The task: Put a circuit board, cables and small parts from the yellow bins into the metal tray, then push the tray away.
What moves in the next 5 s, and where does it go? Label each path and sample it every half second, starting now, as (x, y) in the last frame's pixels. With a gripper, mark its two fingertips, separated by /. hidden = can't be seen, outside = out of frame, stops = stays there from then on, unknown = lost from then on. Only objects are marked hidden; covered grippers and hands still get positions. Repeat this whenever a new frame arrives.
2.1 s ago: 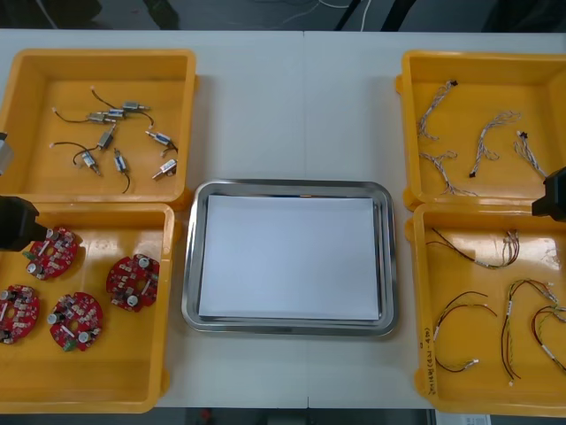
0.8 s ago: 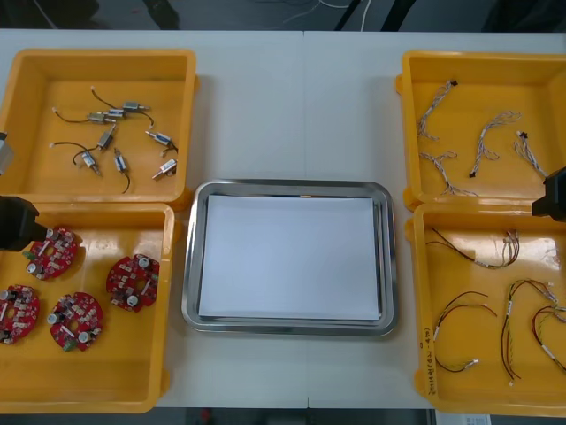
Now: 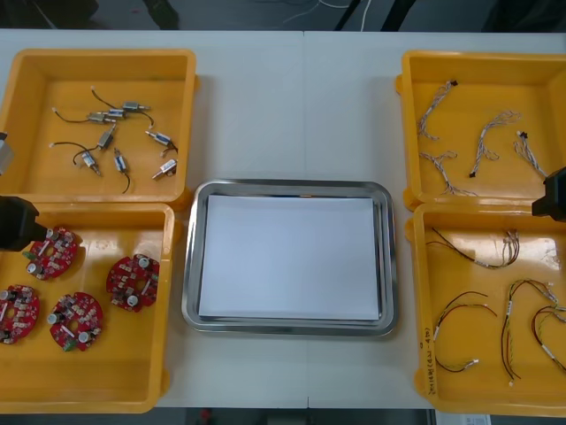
robot's left gripper: (42, 237)/(8, 236) (42, 237)/(8, 236) (42, 237)/(8, 236) (42, 237)/(8, 236) (42, 237)/(8, 236) (44, 240)/(11, 240) (47, 241)/(15, 240) (56, 245)/(26, 241) (61, 276)/(33, 265) (66, 301)/(41, 284) (62, 320)/(38, 302)
robot's right gripper: (533, 212)/outside (533, 212)/outside (533, 212)/outside (533, 212)/outside (533, 212)/outside (537, 218)/outside (529, 249)/(561, 253) (529, 273)/(562, 278) (516, 280)/(548, 287) (509, 294)/(540, 300) (500, 296)/(530, 303)

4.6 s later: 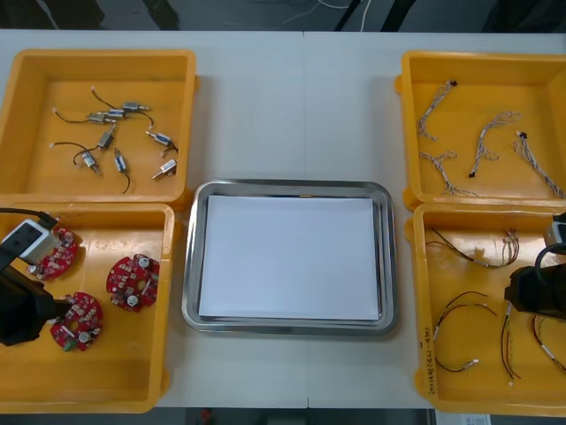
red, black and yellow cable: (518, 319) (518, 319) (518, 319) (518, 319) (518, 319) (519, 319) (521, 317) (543, 307) (564, 297) hidden (551, 234)
robot's left gripper: (66, 307)/(42, 290) (65, 322)/(41, 304) (72, 325)/(50, 307) (73, 331)/(52, 314) (84, 339)/(63, 322) (80, 350)/(59, 333) (81, 356)/(60, 338) (81, 359)/(60, 341) (79, 354)/(66, 343) (75, 349)/(74, 347) (73, 347)/(72, 345)
robot's right gripper: (507, 295)/(538, 301) (500, 296)/(530, 303) (496, 300)/(526, 308) (492, 299)/(521, 307) (492, 301)/(521, 309) (503, 306)/(508, 308) (505, 304)/(506, 305) (538, 302)/(540, 302) outside outside (551, 226)/(552, 226)

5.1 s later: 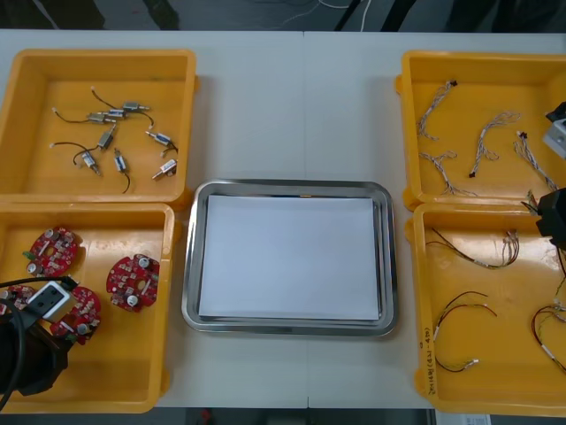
round red circuit board: (73, 315) (55, 306) (59, 289) (71, 264) (103, 248) (154, 245) (197, 248) (223, 263) (232, 274) stops
red, black and yellow cable: (551, 234) (505, 241) (486, 243) (478, 244) (478, 244) (478, 244) (478, 244) (477, 245) (477, 246) (477, 246) (463, 248)
robot's left gripper: (69, 344)/(67, 343) (47, 336)/(45, 334) (48, 323)/(46, 320) (57, 297)/(55, 295) (100, 280)/(98, 279) (155, 276)/(153, 275) (202, 276)/(200, 275) (226, 289)/(223, 288) (236, 301)/(233, 301) (238, 305)/(236, 305) (254, 300)/(227, 293)
robot's right gripper: (540, 229)/(541, 228) (488, 229)/(489, 229) (462, 232)/(463, 231) (458, 232)/(459, 231) stops

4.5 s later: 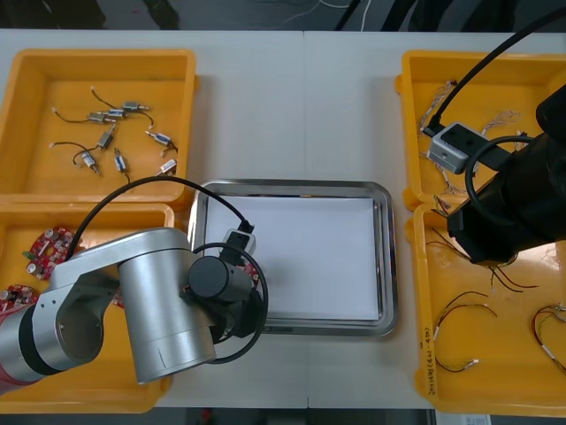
red, black and yellow cable: (477, 246) (463, 248) (450, 249) (431, 252) (393, 259) (355, 267) (339, 274) (335, 279) (332, 284) stops
robot's left gripper: (238, 305)/(236, 305) (254, 300)/(227, 293) (253, 293)/(224, 288) (230, 247)/(200, 250) (171, 215)/(140, 220) (107, 200)/(72, 204) (70, 162)/(35, 169) (36, 152)/(0, 156) (32, 141)/outside (73, 137)/(42, 145) (83, 146)/(55, 155)
robot's right gripper: (457, 233)/(458, 232) (457, 233)/(458, 232) (453, 235)/(454, 234) (402, 249)/(403, 247) (339, 254)/(340, 253) (328, 255)/(328, 254) (320, 267)/(320, 266) (319, 290)/(320, 289) (318, 298)/(318, 297) (311, 301)/(313, 272) (306, 282)/(313, 253)

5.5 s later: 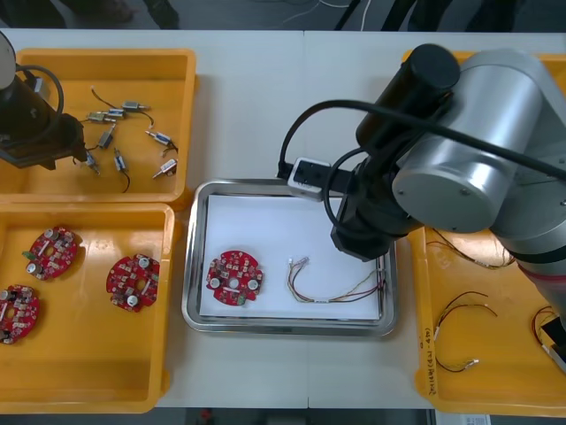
small silver solenoid with wire: (86, 158) (86, 158) (86, 158) (86, 158) (88, 159) (89, 163) (68, 154) (45, 144) (42, 134) (52, 127) (51, 127)
small silver solenoid with wire: (103, 142) (103, 142) (103, 142) (103, 140) (105, 137) (109, 136) (93, 140) (75, 144) (74, 142) (84, 132) (84, 132)
robot's left gripper: (85, 160)/(58, 168) (99, 160)/(72, 166) (107, 162)/(81, 169) (108, 162)/(83, 169) (99, 165)/(92, 167) (100, 168)/(93, 170) (79, 164)/(72, 166) (52, 150)/(43, 152) (54, 140)/(45, 142) (64, 132)/(55, 133) (64, 132)/(55, 133)
robot's right gripper: (341, 241)/(351, 210) (367, 183)/(386, 156) (439, 137)/(465, 117) (498, 125)/(530, 114) (522, 135)/(556, 129) (518, 146)/(550, 145) (507, 122)/(537, 126) (498, 119)/(526, 125) (482, 114)/(508, 121) (476, 129)/(501, 136) (471, 133)/(495, 141)

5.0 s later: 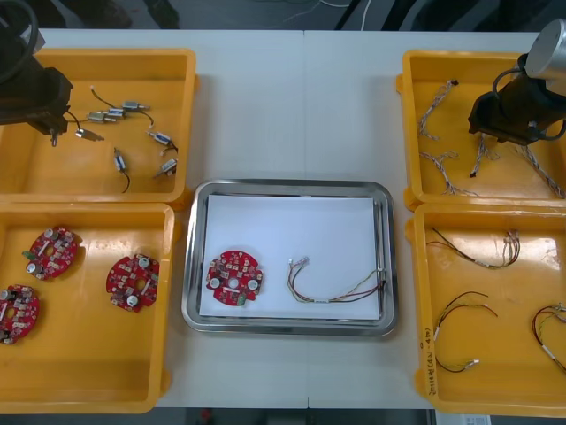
small silver solenoid with wire: (51, 127) (80, 170) (86, 179) stops
small silver solenoid with wire: (84, 132) (100, 151) (103, 155) stops
twisted grey and white cable: (490, 139) (490, 139) (489, 139) (487, 142) (497, 133) (511, 130) (506, 123) (483, 128) (457, 146) (432, 163) (427, 180)
robot's left gripper: (64, 132)/(55, 133) (74, 129)/(45, 134) (66, 127)/(36, 132) (60, 122)/(31, 128) (55, 137)/(27, 146) (69, 157)/(42, 164) (75, 167)/(48, 173) (83, 171)/(57, 179) (102, 174)/(77, 181) (106, 184)/(81, 189) (98, 185)/(90, 186)
robot's right gripper: (471, 133)/(495, 141) (466, 134)/(489, 142) (471, 133)/(481, 137) (476, 135)/(477, 136) (487, 130)/(488, 130) (507, 123)/(508, 123) (500, 105)/(502, 105) (465, 122)/(466, 122) (438, 149)/(439, 149) (422, 172)/(423, 171) (416, 189)/(417, 189)

